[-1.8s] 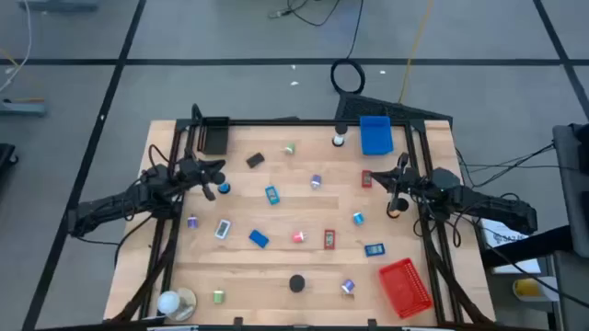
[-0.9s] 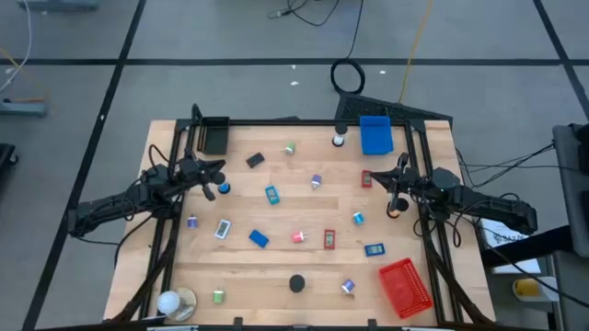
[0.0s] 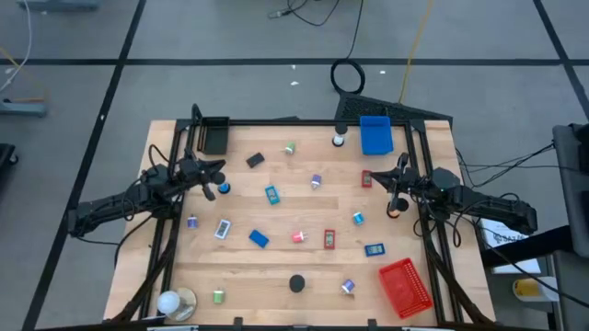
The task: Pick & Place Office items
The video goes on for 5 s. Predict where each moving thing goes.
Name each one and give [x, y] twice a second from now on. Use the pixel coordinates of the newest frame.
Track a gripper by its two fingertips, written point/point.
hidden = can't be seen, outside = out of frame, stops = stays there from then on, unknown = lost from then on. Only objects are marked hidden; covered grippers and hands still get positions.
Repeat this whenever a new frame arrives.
robot's right gripper: [368, 178]/[368, 178] [368, 178]/[368, 178] [369, 175]/[369, 175] [378, 158]/[378, 157] [393, 150]/[393, 150] [369, 143]/[370, 143] [355, 147]/[355, 147] [366, 157]/[366, 157] [363, 166]/[368, 164] [361, 170]/[373, 167] [358, 173]/[367, 168]

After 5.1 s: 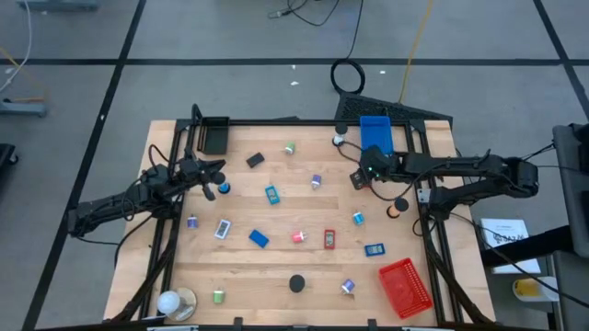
robot's left gripper: [226, 161]/[226, 162] [228, 165]/[228, 166] [243, 170]/[243, 170] [255, 157]/[259, 163] [251, 155]/[259, 166] [251, 159]/[256, 166] [231, 141]/[237, 146] [209, 137]/[218, 139] [213, 134]/[222, 136] stops
robot's right gripper: [358, 169]/[364, 165] [338, 159]/[339, 158] stops

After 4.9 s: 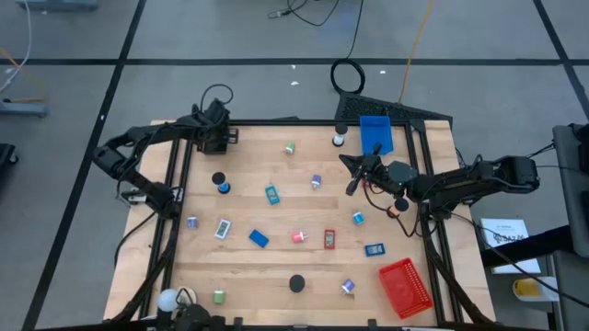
robot's left gripper: [214, 136]/[223, 137] [209, 137]/[221, 139] [237, 150]/[238, 151] [249, 172]/[249, 173] [250, 179]/[250, 179] stops
robot's right gripper: [339, 156]/[339, 156] [339, 156]/[339, 156] [339, 156]/[339, 155] [340, 154]/[340, 154] [339, 147]/[339, 147] [344, 125]/[345, 125] [336, 122]/[344, 117] [335, 128]/[346, 121] [333, 131]/[344, 124] stops

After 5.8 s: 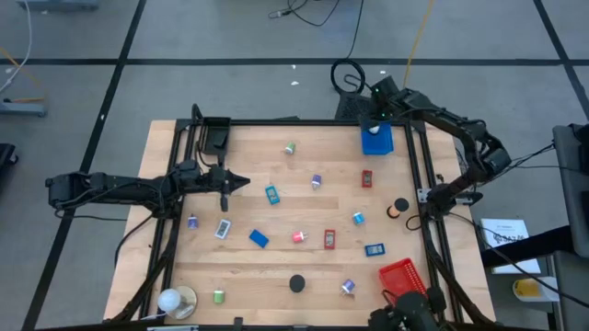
robot's left gripper: [250, 180]/[250, 182] [250, 180]/[250, 182] [250, 180]/[250, 182] [250, 180]/[250, 182] [250, 180]/[250, 182] [250, 180]/[250, 182] [250, 180]/[250, 181] [249, 172]/[249, 173] [252, 178]/[252, 180] [267, 200]/[267, 200] [274, 211]/[274, 212]
robot's right gripper: [371, 119]/[382, 115] [373, 122]/[383, 119] [372, 122]/[382, 118] [373, 122]/[383, 118] [373, 123]/[384, 118] [379, 112]/[391, 107] [362, 127]/[362, 127] [323, 150]/[323, 149] [321, 162]/[322, 162] [332, 179]/[332, 179] [335, 241]/[335, 241]

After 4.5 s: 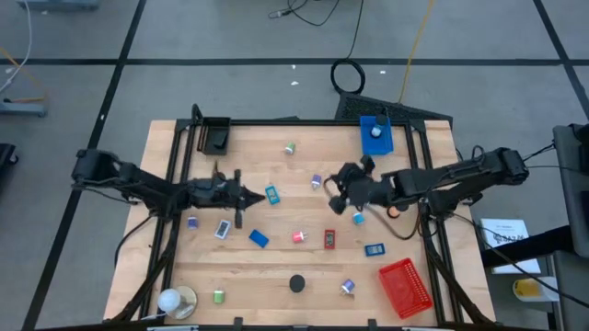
robot's left gripper: [267, 200]/[267, 200] [274, 211]/[274, 212] [273, 217]/[273, 218] stops
robot's right gripper: [332, 179]/[332, 179] [335, 241]/[335, 241] [351, 278]/[351, 275] [352, 288]/[351, 284] [351, 293]/[349, 278] [347, 296]/[344, 283] [346, 293]/[345, 284] [373, 284]/[376, 277] [393, 282]/[399, 278] [392, 279]/[398, 276] [387, 280]/[395, 276]

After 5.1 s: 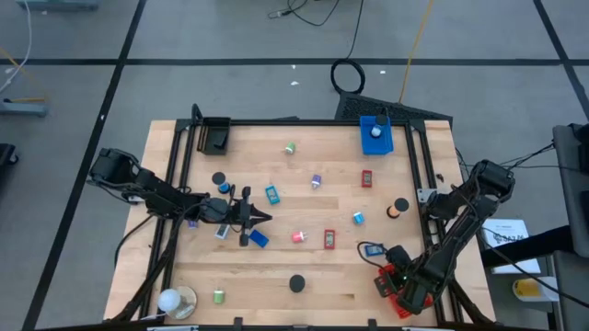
robot's left gripper: [272, 217]/[272, 219] [272, 217]/[272, 219] [272, 217]/[272, 219] [272, 217]/[272, 219] [268, 221]/[268, 223] [257, 234]/[257, 238] [263, 231]/[259, 248] [264, 228]/[260, 245] [264, 232]/[261, 246] [260, 233]/[259, 242] [258, 223]/[257, 233]
robot's right gripper: [387, 280]/[396, 276] [392, 281]/[399, 277] [386, 269]/[386, 268] [338, 238]/[339, 238] [321, 196]/[321, 196] [321, 197]/[321, 197] [321, 198]/[321, 198] [321, 198]/[321, 198] [321, 198]/[321, 198] [321, 201]/[321, 201] [334, 193]/[334, 193]

